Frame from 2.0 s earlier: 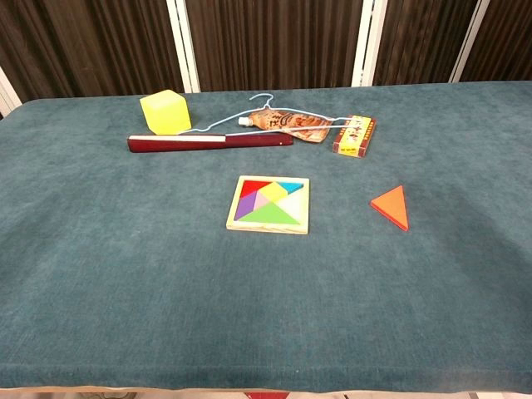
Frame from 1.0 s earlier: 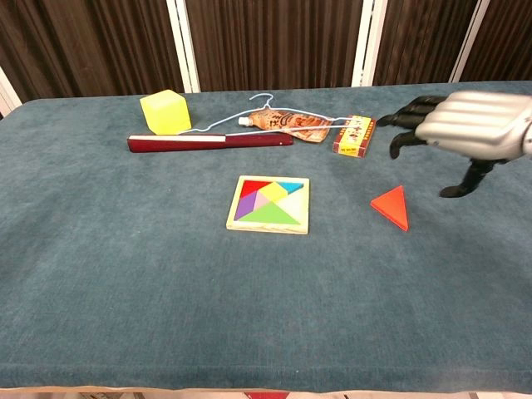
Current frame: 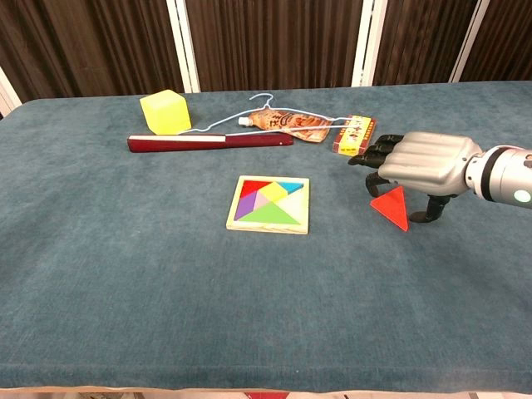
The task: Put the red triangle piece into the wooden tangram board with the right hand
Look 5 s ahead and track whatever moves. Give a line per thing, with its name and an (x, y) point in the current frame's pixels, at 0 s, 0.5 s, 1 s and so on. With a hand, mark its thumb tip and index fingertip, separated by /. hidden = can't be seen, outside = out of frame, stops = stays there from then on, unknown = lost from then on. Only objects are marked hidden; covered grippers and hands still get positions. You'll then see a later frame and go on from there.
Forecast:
red triangle piece: (393, 206) (391, 207) (365, 174) (301, 180) (293, 189) (291, 196) (290, 197) stops
right robot hand: (411, 218)/(376, 195) (405, 217)/(375, 198) (379, 185)/(349, 163) (313, 189)/(286, 168) (305, 196)/(278, 176) (303, 202)/(275, 183) (300, 195)/(272, 176) (305, 191)/(277, 173) (311, 193)/(286, 176) (315, 196)/(291, 179) (318, 199)/(292, 182)

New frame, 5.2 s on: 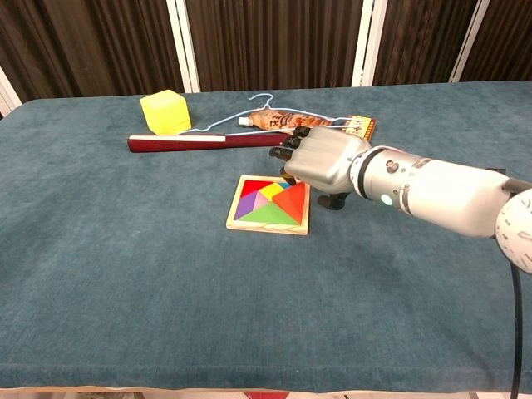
right robot hand: (319, 200)/(293, 184) (316, 202)/(289, 185) (316, 203)/(287, 184) (317, 203)/(287, 184) (319, 204)/(289, 185) (316, 204)/(285, 184) (315, 205)/(282, 184) (315, 210)/(279, 187) (311, 213)/(275, 190) (315, 207)/(269, 174) outside

